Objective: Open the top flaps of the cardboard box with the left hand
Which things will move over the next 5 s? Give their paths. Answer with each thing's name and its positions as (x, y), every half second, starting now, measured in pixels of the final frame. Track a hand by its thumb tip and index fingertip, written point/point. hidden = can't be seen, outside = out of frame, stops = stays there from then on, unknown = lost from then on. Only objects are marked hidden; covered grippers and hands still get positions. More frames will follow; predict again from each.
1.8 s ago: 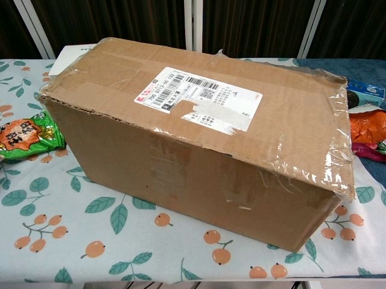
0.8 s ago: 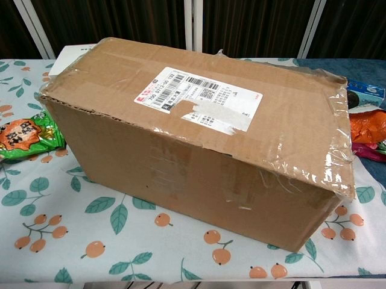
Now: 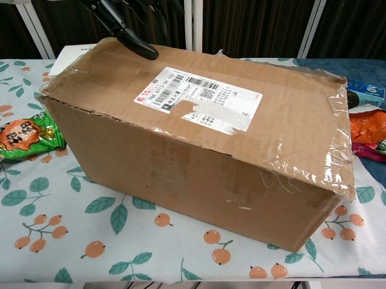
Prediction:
brown cardboard box: (200, 140) (200, 140) (202, 125) (204, 115) (199, 133) (194, 151) (194, 151) (194, 151) (195, 149) (198, 143) (201, 126)
left robot hand: (156, 57)/(182, 13) (157, 60)/(181, 25) outside outside outside outside (123, 63)/(173, 0) (134, 99)/(198, 10) (151, 94)/(204, 6) (174, 69)/(215, 0) (209, 3)/(253, 0)

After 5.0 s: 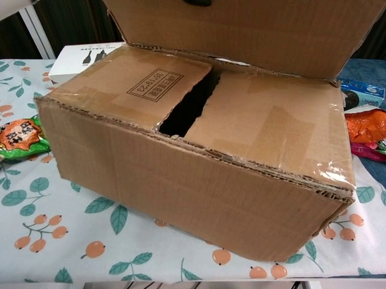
brown cardboard box: (201, 126) (199, 132) (197, 143) (197, 143) (197, 143) (192, 141) (182, 138) (173, 134) (166, 129) (164, 129) (168, 133)
left robot hand: (209, 3)/(253, 0) outside outside (212, 87)/(226, 0) (208, 107)/(247, 16) (196, 109)/(245, 28) (184, 96)/(239, 19) (164, 63)/(219, 5) outside outside (103, 12)/(154, 0)

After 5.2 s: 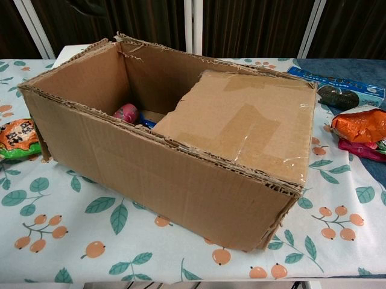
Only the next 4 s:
brown cardboard box: (170, 135) (170, 135) (170, 135) (193, 142) (195, 138) (195, 141) (203, 139) (201, 143) (197, 144)
left robot hand: (103, 12)/(154, 0) (156, 87)/(204, 0) (173, 116)/(228, 26) (204, 113)/(271, 8) (240, 41)/(302, 0) (326, 11)/(374, 0) outside outside (373, 7)/(385, 0)

